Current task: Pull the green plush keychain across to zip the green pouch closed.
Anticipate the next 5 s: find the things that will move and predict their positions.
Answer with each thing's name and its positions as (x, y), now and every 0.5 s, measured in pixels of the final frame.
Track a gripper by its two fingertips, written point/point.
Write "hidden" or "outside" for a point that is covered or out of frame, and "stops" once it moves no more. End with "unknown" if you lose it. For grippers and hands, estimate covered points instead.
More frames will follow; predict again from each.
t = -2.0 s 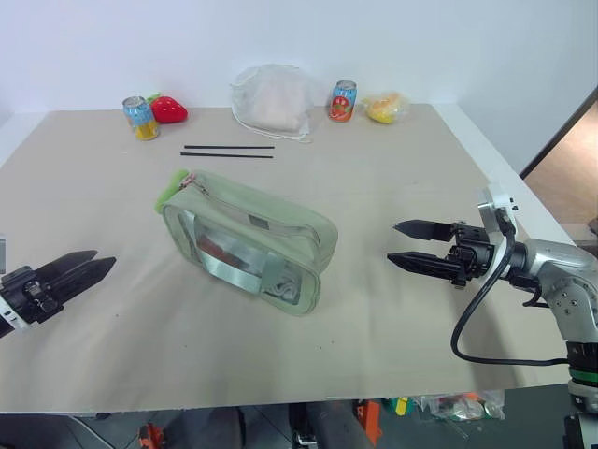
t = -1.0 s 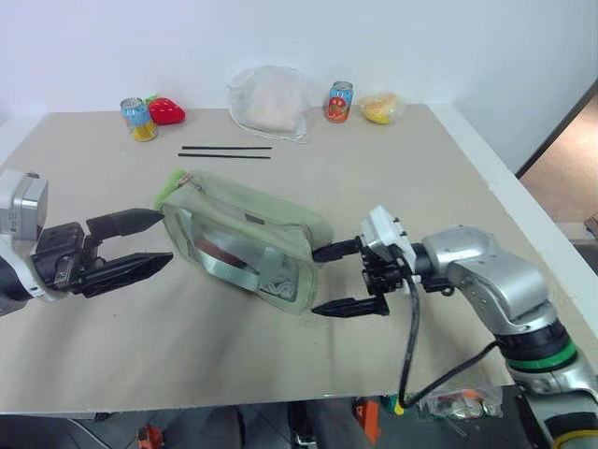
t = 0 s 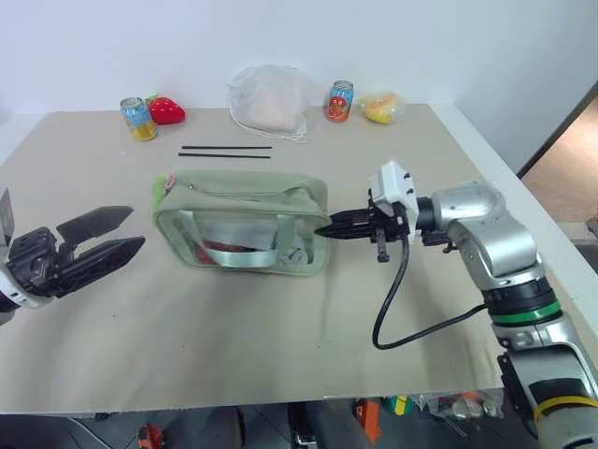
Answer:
green pouch: (242, 223) (258, 224) (249, 229) (250, 231) (250, 234) stops
green plush keychain: (160, 196) (173, 206) (167, 200) (170, 198) (169, 198) (169, 198) (170, 198) (172, 198) (160, 154) (254, 210) (229, 242)
left gripper: (134, 209)/(146, 239) (106, 213)/(120, 217) (155, 211)/(156, 215) (160, 208)/(162, 213) (145, 187)/(148, 191) (138, 202)/(141, 206) (155, 203)/(159, 215) (172, 211)/(178, 223) (154, 160)/(158, 166) (220, 164)/(222, 175) (163, 201)/(163, 210)
right gripper: (320, 224)/(314, 232) (336, 225)/(332, 230) (327, 236)/(321, 241) (328, 240)/(322, 245) (327, 246)/(322, 251) stops

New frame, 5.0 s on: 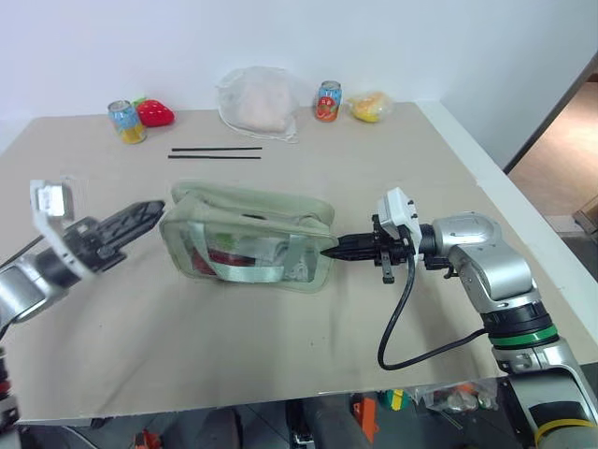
green pouch: (248, 236) (248, 237) (250, 245) (255, 252) (264, 252) stops
green plush keychain: (229, 242) (229, 243) (232, 252) (238, 259) (250, 257) hidden hidden hidden hidden (254, 256) hidden
left gripper: (163, 201)/(163, 210) (178, 248)/(184, 252) (183, 254)/(189, 257) (191, 265)/(196, 268) (201, 266)/(206, 269) (202, 258)/(207, 262) stops
right gripper: (326, 248)/(320, 253) (326, 248)/(320, 253) (330, 247)/(325, 252) (336, 241)/(332, 253) (348, 205)/(350, 245) (334, 157)/(335, 187) (272, 196)/(277, 210) (257, 230)/(264, 243) (253, 245)/(266, 255) (237, 239)/(262, 264) (236, 241)/(258, 263)

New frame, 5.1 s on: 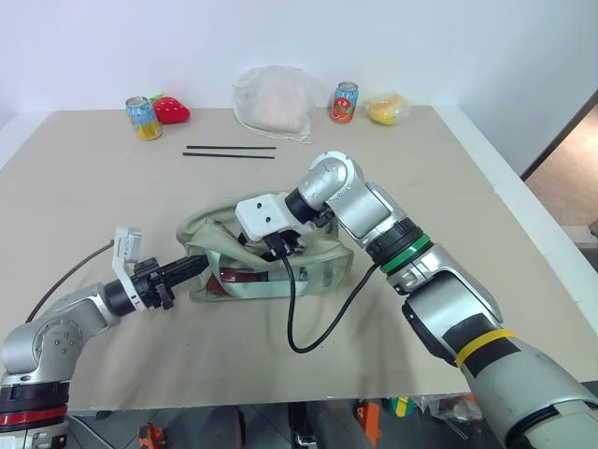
green pouch: (266, 248) (267, 247) (276, 243) (291, 236) (294, 237) (290, 240) (294, 239) (294, 239) (293, 239) (292, 239) (284, 239)
green plush keychain: hidden (231, 206) (260, 194) (308, 173) (304, 169) (275, 165) (316, 170) (318, 177) (318, 181) (315, 188) (298, 201)
left gripper: (205, 254)/(209, 259) (205, 253)/(210, 257) (214, 250)/(218, 253) (227, 246)/(232, 249) (230, 246)/(234, 249) (226, 247)/(230, 248) (228, 249)/(232, 251) (229, 249)/(233, 251) (227, 249)/(232, 251) (226, 250)/(230, 252) (220, 250)/(225, 252)
right gripper: (237, 242)/(257, 262) (239, 218)/(244, 227) (266, 182)/(270, 192) (318, 158)/(321, 168) (319, 157)/(321, 170) (293, 153)/(295, 169) (333, 162)/(334, 174) (335, 170)/(336, 182) (335, 173)/(336, 186) (331, 180)/(331, 192) (312, 192)/(312, 205)

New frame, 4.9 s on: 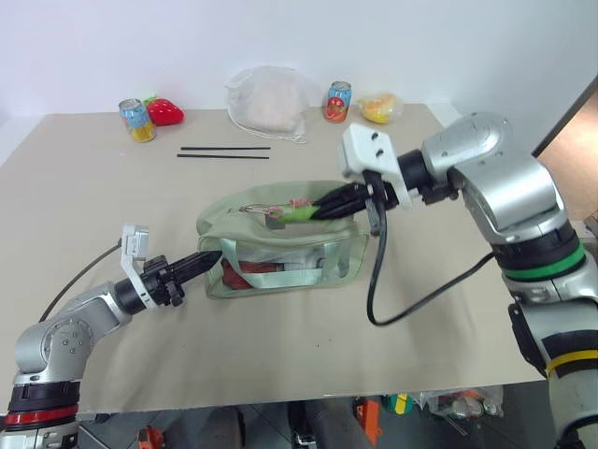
green pouch: (282, 239) (293, 237) (299, 237) (299, 239) (292, 240) (290, 239) (292, 235) (293, 233) (292, 235) (293, 236) (298, 236)
green plush keychain: (297, 213) (303, 152) (311, 146) (331, 189) (307, 186) (280, 181) (277, 168) (274, 158) (280, 156) (301, 151) (313, 156)
left gripper: (218, 251)/(222, 253) (229, 248)/(234, 251) (235, 248)/(239, 250) (235, 252)/(240, 254) (229, 252)/(234, 254) (227, 242)/(236, 249) (223, 227)/(240, 242) (224, 213)/(243, 234) (229, 224)/(235, 227) (231, 225)/(237, 227) (237, 227)/(243, 229)
right gripper: (311, 205)/(310, 218) (318, 138)/(320, 152) (328, 131)/(332, 143) (347, 186)/(347, 198) (324, 182)/(322, 195) (299, 174)/(295, 189) (295, 163)/(291, 177) (292, 153)/(288, 168) (298, 151)/(294, 166) (320, 141)/(319, 155) (332, 147)/(332, 160)

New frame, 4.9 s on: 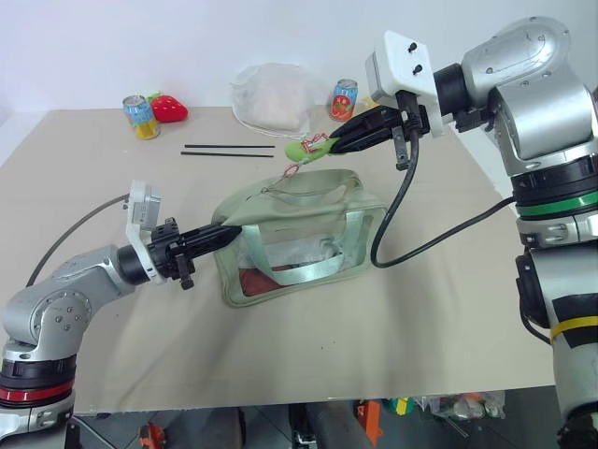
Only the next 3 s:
green plush keychain: (310, 149) (326, 186) (347, 199) (369, 212) (386, 227) (385, 236) (385, 245)
left gripper: (236, 225)/(242, 228) (241, 231)/(247, 234) (238, 232)/(244, 235) (236, 233)/(241, 235) (233, 234)/(238, 237) (226, 227)/(237, 234) (220, 219)/(235, 231)
right gripper: (329, 138)/(329, 152) (344, 182)/(344, 194) (361, 196)/(361, 206) (377, 209)/(377, 218) (392, 225)/(392, 234) (389, 211)/(386, 226) (387, 197)/(381, 219)

